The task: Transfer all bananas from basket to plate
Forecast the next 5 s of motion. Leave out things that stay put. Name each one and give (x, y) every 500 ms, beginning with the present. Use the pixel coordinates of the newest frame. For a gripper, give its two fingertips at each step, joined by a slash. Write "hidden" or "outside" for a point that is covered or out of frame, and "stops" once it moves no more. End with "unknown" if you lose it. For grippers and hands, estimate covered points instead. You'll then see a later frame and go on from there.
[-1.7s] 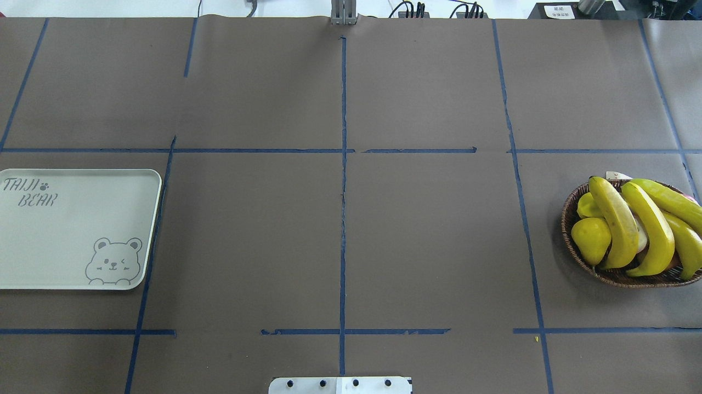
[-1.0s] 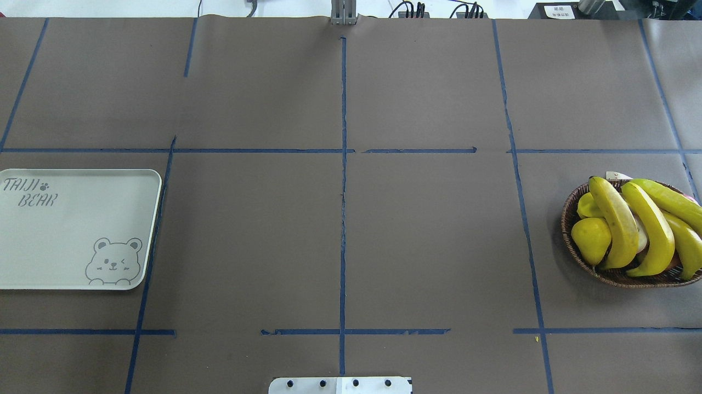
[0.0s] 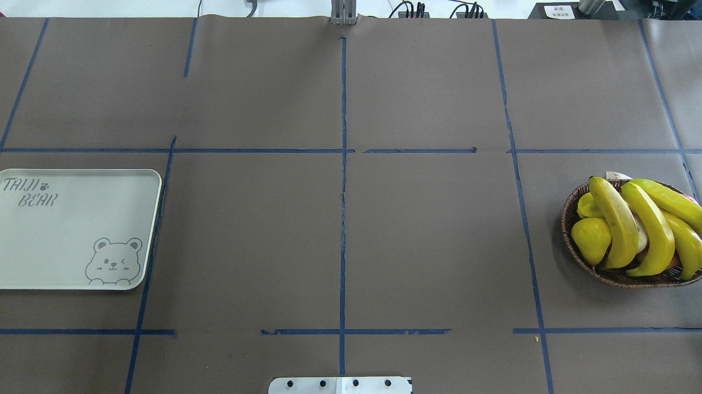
bright yellow banana: (672, 202) (673, 203) (674, 203) (677, 196) (681, 180) (649, 170) (609, 160) (547, 162) (461, 180) (376, 196) (321, 200)
robot's left gripper: outside outside outside outside outside outside outside outside (39, 150)/(78, 147) (113, 141)/(151, 124) (190, 152)/(229, 128)
robot's right gripper: outside (698, 241)/outside (694, 235)/outside (693, 230)/(700, 218) outside (698, 173)/outside (622, 177)/(633, 172) (537, 187)/(549, 186) (451, 203)/(463, 203) (368, 225)/(381, 226) (307, 227)/(322, 228)

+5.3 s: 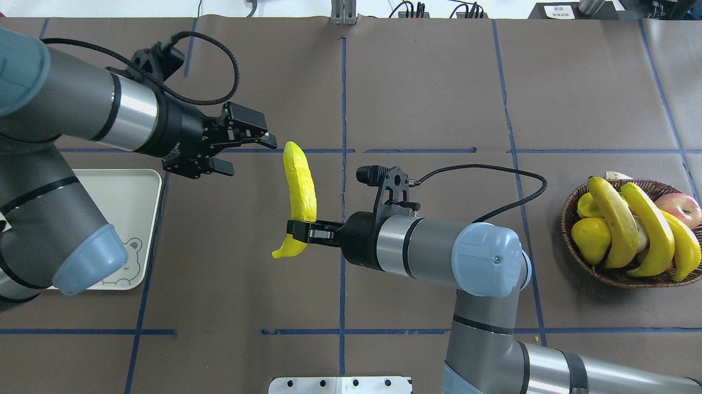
bright yellow banana: (299, 199) (291, 202) (290, 202) (290, 201) (287, 201) (282, 201) (164, 202) (105, 207) (47, 212) (10, 216) (10, 217)
robot's left gripper: (232, 168)/(271, 144) (264, 183)/(303, 161) (273, 187)/(308, 169) (286, 189)/(308, 178) (289, 187)/(304, 180) (266, 187)/(280, 179) (161, 186)/(175, 177) (64, 194)/(79, 185) (11, 195)/(27, 188) outside/(12, 191) outside
robot's right gripper: (289, 227)/(304, 228) (278, 229)/(293, 230) (276, 229)/(292, 230) (275, 228)/(291, 229) (271, 226)/(303, 229) (289, 216)/(329, 221) (346, 193)/(389, 204) (407, 197)/(454, 200) (453, 203)/(500, 199) (462, 205)/(510, 200) (514, 214)/(559, 203)

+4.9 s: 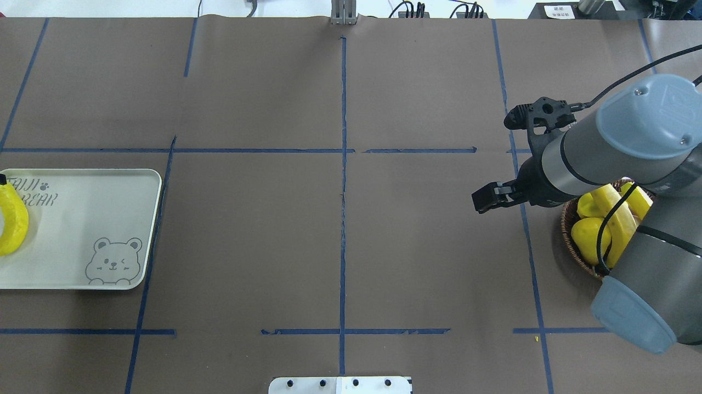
pale yellow banana: (618, 222) (618, 222) (618, 222) (618, 222) (618, 222) (618, 222) (615, 223) (611, 223) (611, 208) (558, 188) (475, 192)
robot's left gripper: outside outside outside outside outside outside outside outside outside outside/(5, 158) (69, 148)/(98, 137)
robot's right gripper: (497, 212)/(544, 202) (551, 218)/(596, 204) (584, 226)/(623, 210) (596, 235)/(633, 220) (605, 236)/(642, 222) (603, 239)/(634, 227) (602, 244)/(628, 234) (603, 243)/(620, 236) (604, 229)/(619, 223) (549, 203)/(564, 199) (451, 209)/(466, 208)

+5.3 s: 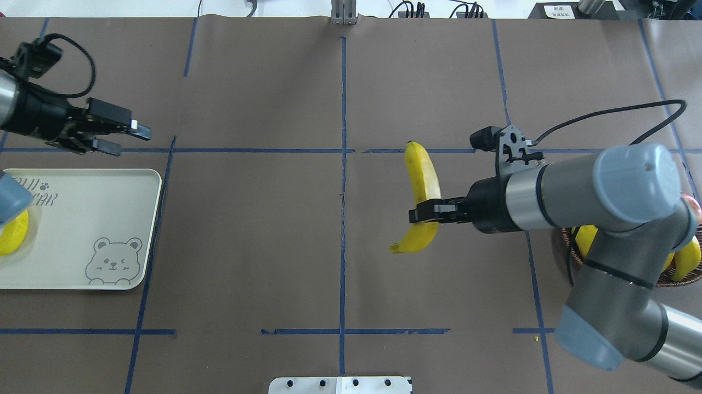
pale yellow banana: (423, 198) (362, 204) (302, 209) (286, 209) (282, 209) (282, 209) (271, 210) (215, 208) (132, 210) (64, 211) (35, 212)
robot's left gripper: (134, 152)/(163, 137) (222, 159)/(253, 138) (259, 174)/(291, 152) (274, 191)/(306, 171) (286, 199)/(313, 183) (292, 195)/(304, 188) (282, 194)/(294, 187) (224, 191)/(235, 184) (123, 190)/(134, 181) (59, 191)/(70, 182) (20, 190)/(36, 180)
robot's right gripper: (398, 221)/(414, 222) (321, 232)/(339, 233) (287, 227)/(305, 229) (269, 225)/(288, 228) (266, 227)/(285, 230) (265, 227)/(284, 231) (257, 225)/(301, 233) (295, 218)/(338, 227) (363, 197)/(406, 206) (434, 206)/(478, 206) (450, 206)/(494, 204)

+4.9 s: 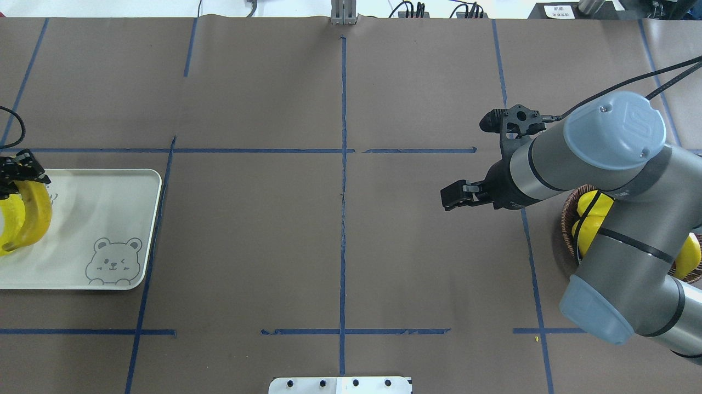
robot's left gripper: (26, 190)/(39, 182) outside/(31, 156) (13, 160)/(47, 134) (44, 174)/(79, 150) (47, 176)/(82, 152) (48, 176)/(82, 153) (50, 177)/(84, 154) (50, 178)/(84, 155) stops
robot's right gripper: (448, 206)/(492, 205) (470, 209)/(515, 206) (531, 221)/(573, 211) (603, 236)/(641, 224) (637, 238)/(672, 225) (644, 237)/(679, 226) (637, 239)/(671, 228) (627, 241)/(659, 232) (628, 244)/(660, 235) (627, 247)/(654, 238) (626, 248)/(650, 239)

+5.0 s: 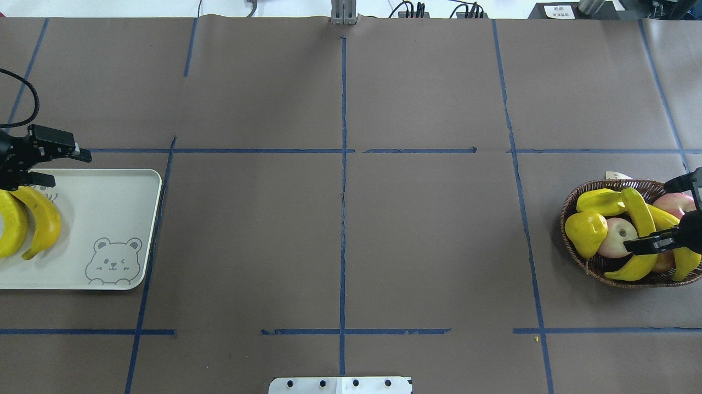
dark-tipped yellow banana: (642, 235) (640, 237) (645, 233) (649, 227) (653, 222) (628, 201) (543, 176) (462, 174) (416, 171) (371, 167) (347, 175)
robot's left gripper: (53, 181)/(88, 159) (53, 181)/(88, 158) (54, 182)/(89, 159) (55, 183)/(90, 161) (56, 185)/(92, 162) (68, 182)/(103, 160) (100, 171)/(133, 146) (150, 147)/(183, 123) (228, 169)/(261, 164) (257, 205)/(283, 222) (275, 210)/(297, 232)
robot's right gripper: (626, 247)/(650, 239) (635, 243)/(648, 238) (640, 239)/(653, 235) (644, 238)/(657, 234) (652, 235)/(664, 231) (623, 206)/(635, 203) (541, 178)/(554, 175) (447, 185)/(462, 183) (387, 178)/(403, 178) (361, 172)/(378, 173) (335, 185)/(352, 186)

